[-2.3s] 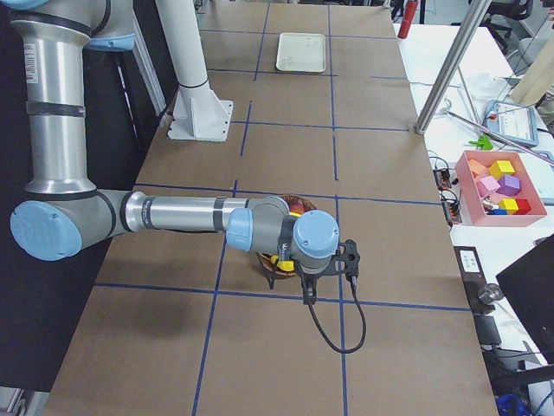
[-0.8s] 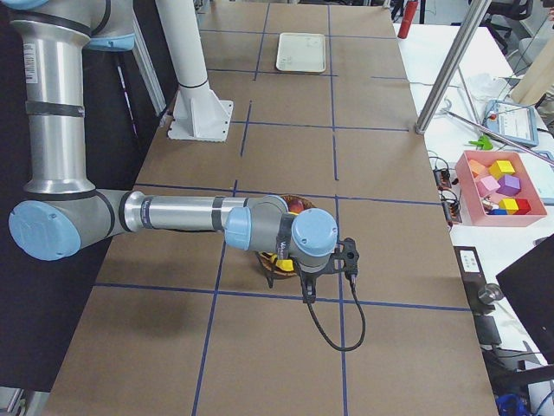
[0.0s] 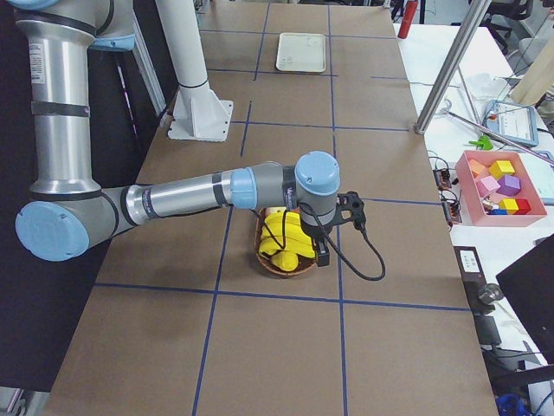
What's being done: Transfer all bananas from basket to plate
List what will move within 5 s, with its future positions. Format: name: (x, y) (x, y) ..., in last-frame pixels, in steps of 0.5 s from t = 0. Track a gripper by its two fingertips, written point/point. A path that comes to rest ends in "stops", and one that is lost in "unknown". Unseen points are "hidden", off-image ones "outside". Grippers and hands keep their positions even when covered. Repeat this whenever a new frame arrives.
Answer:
yellow banana: (291, 233) (291, 233) (291, 233) (291, 233) (291, 233) (291, 233) (291, 233) (291, 233) (292, 232) (302, 221) (312, 209)
robot's right gripper: (313, 231)/(320, 261) (309, 209)/(314, 236) (305, 197)/(308, 222) (293, 206)/(296, 231) (290, 213)/(292, 234) (284, 217)/(286, 237) (280, 219)/(281, 238) (279, 223)/(280, 237) (280, 225)/(281, 235) (283, 222)/(284, 232) (288, 216)/(290, 227)

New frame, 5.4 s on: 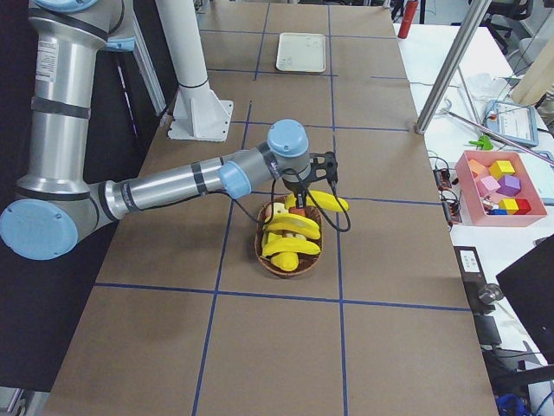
yellow banana: (319, 201) (313, 164) (307, 127) (302, 89) (300, 82) (299, 78) (299, 74) (302, 69) (307, 62) (310, 54) (306, 47)
robot's left gripper: outside outside/(325, 2) (324, 38)/(330, 39) (319, 62)/(331, 58) (308, 72)/(320, 67) (298, 79)/(310, 74) (299, 81)/(306, 77) (308, 73)/(313, 71) (312, 71)/(316, 69) (318, 53)/(322, 53) (308, 39)/(310, 40)
robot's right gripper: (302, 190)/(304, 201) (311, 135)/(310, 145) (297, 103)/(296, 112) (285, 79)/(285, 88) (283, 72)/(284, 81) (281, 68)/(282, 77) (280, 67)/(281, 76) (279, 64)/(280, 79) (281, 54)/(281, 77) (291, 63)/(290, 86) (308, 90)/(308, 112)

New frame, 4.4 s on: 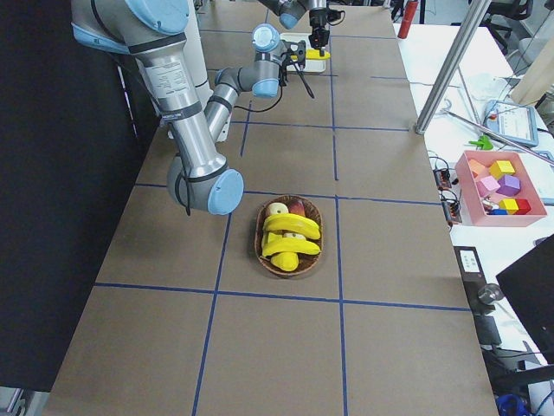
yellow banana: (312, 55) (307, 49) (303, 42) stops
robot's left gripper: (318, 59)/(322, 58) (310, 41)/(312, 42) (305, 37)/(307, 39) (306, 36)/(308, 39) (307, 36)/(309, 38) (307, 31)/(310, 38) (310, 28)/(314, 34) stops
robot's right gripper: (287, 57)/(286, 80) (305, 83)/(304, 106) (312, 105)/(313, 127) (312, 109)/(314, 130) (312, 110)/(314, 132) (311, 113)/(313, 134) (298, 143)/(301, 165) (288, 178)/(290, 200) (284, 201)/(285, 222) (280, 208)/(281, 226) (278, 213)/(280, 229)

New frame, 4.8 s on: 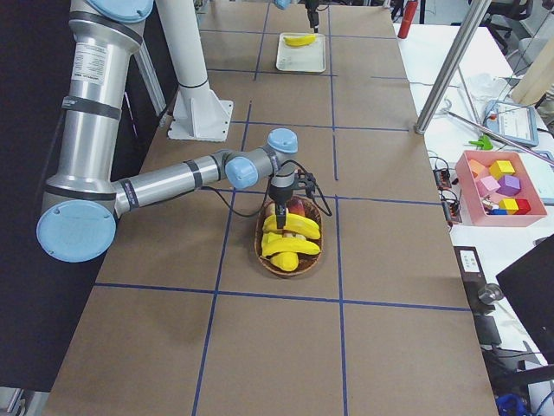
yellow banana: (293, 224) (295, 224) (297, 223) (302, 204) (310, 162) (306, 125) (301, 88) (299, 79) (298, 77) stops
robot's left gripper: (313, 28)/(316, 33) (313, 28)/(316, 33) (313, 28)/(316, 33) (313, 28)/(316, 33) (316, 30)/(320, 34) (323, 46)/(331, 46) (310, 66)/(322, 60) (300, 77)/(311, 71) (297, 83)/(307, 76) (301, 84)/(304, 82) (304, 82)/(307, 80)
robot's right gripper: (279, 211)/(280, 227) (279, 215)/(280, 229) (281, 220)/(281, 228) (290, 202)/(291, 210) (294, 155)/(295, 164) (294, 107)/(293, 116) (284, 76)/(284, 85) (281, 71)/(281, 80) (280, 70)/(280, 79) (280, 68)/(280, 79) (281, 60)/(280, 83)

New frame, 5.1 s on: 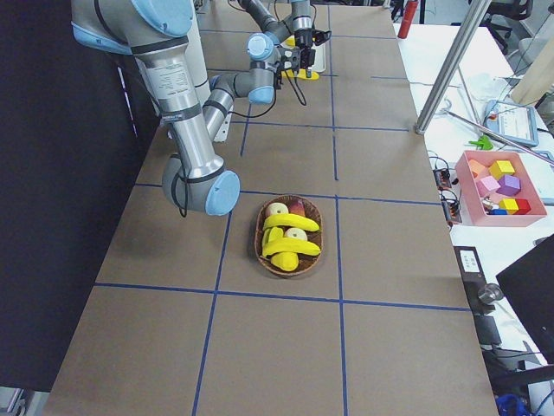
yellow banana: (300, 75) (298, 57) (295, 41) (299, 42) (303, 45) stops
yellow banana: (291, 247) (291, 247) (291, 247) (291, 247) (291, 247) (291, 247) (291, 247) (291, 247) (292, 246) (293, 246) (305, 205)
robot's left gripper: (306, 80)/(309, 78) (311, 58)/(313, 58) (299, 44)/(300, 46) (299, 43)/(300, 46) (311, 42)/(312, 45) (313, 37)/(314, 45) (316, 33)/(319, 38) (321, 34)/(327, 37) stops
robot's right gripper: (282, 60)/(282, 83) (305, 76)/(303, 99) (314, 110)/(316, 131) (315, 131)/(319, 153) (313, 139)/(317, 160) (311, 144)/(315, 166) (303, 181)/(310, 202) (290, 223)/(296, 247) (282, 232)/(288, 255) (282, 235)/(286, 250) (287, 222)/(290, 232)

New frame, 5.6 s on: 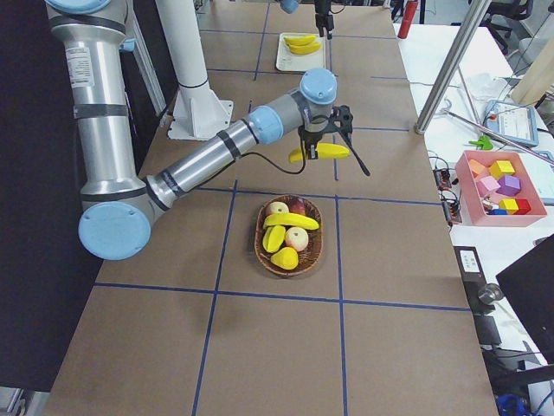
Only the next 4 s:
yellow banana: (320, 152) (312, 124) (303, 97) (296, 74) (295, 74) (294, 73) (298, 63) (304, 48) (304, 46)
robot's left gripper: (322, 38)/(329, 40) (321, 50)/(333, 47) (310, 58)/(321, 54) (299, 72)/(308, 66) (295, 78)/(302, 74) (297, 79)/(299, 77) (302, 78)/(305, 77) (310, 59)/(312, 61) (309, 45)/(311, 48)
robot's right gripper: (306, 150)/(308, 160) (309, 92)/(309, 101) (288, 79)/(289, 87) (279, 71)/(280, 80) (279, 70)/(280, 78) (279, 68)/(281, 79) (282, 58)/(284, 80) (297, 75)/(296, 97) (303, 121)/(303, 143)

